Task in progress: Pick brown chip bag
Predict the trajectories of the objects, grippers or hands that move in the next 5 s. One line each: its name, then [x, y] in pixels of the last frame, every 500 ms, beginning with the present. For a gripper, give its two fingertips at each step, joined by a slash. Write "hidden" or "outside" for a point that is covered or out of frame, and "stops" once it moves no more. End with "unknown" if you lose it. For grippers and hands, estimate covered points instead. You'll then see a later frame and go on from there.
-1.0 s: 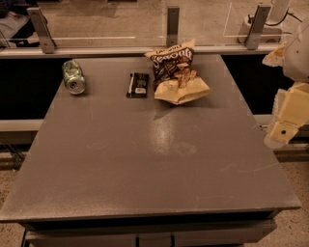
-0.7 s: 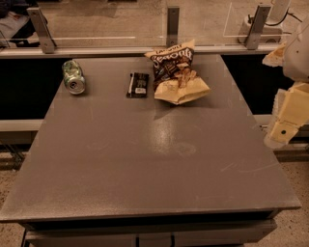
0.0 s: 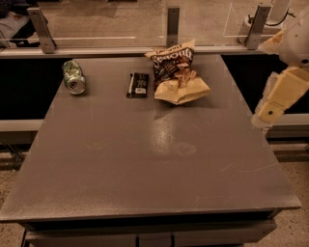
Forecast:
brown chip bag: [177, 74] [177, 74] [177, 74] [177, 74] [177, 74] [177, 74] [177, 73] [177, 72] [177, 72] [176, 68] [173, 58]
robot gripper with yellow fingers: [257, 123]/[260, 48] [229, 103]/[232, 50] [201, 82]/[203, 52] [180, 71]/[183, 56] [175, 79]/[178, 63] [172, 83]/[175, 68] [174, 82]/[176, 71] [175, 80]/[177, 74] [176, 79]/[177, 76] [175, 75]/[176, 72] [171, 65]/[172, 62]

